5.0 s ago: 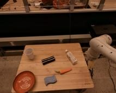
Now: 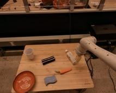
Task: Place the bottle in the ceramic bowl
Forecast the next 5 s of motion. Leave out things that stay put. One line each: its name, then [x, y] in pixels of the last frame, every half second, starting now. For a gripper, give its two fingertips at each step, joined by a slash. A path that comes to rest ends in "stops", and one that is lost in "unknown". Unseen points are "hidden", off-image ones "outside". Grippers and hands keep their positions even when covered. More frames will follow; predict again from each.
robot's right gripper: [76, 61]/[74, 50] [75, 61]/[73, 50] [75, 61]/[73, 50] [74, 61]/[72, 50] [73, 61]/[72, 51] [73, 61]/[72, 51] [72, 61]/[71, 51] [72, 61]/[71, 51] stops

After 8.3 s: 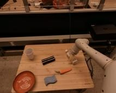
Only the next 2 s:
robot's right gripper: [69, 60]/[68, 50] [69, 59]/[68, 50] [69, 59]/[69, 50] [69, 59]/[70, 50] [70, 59]/[71, 50]

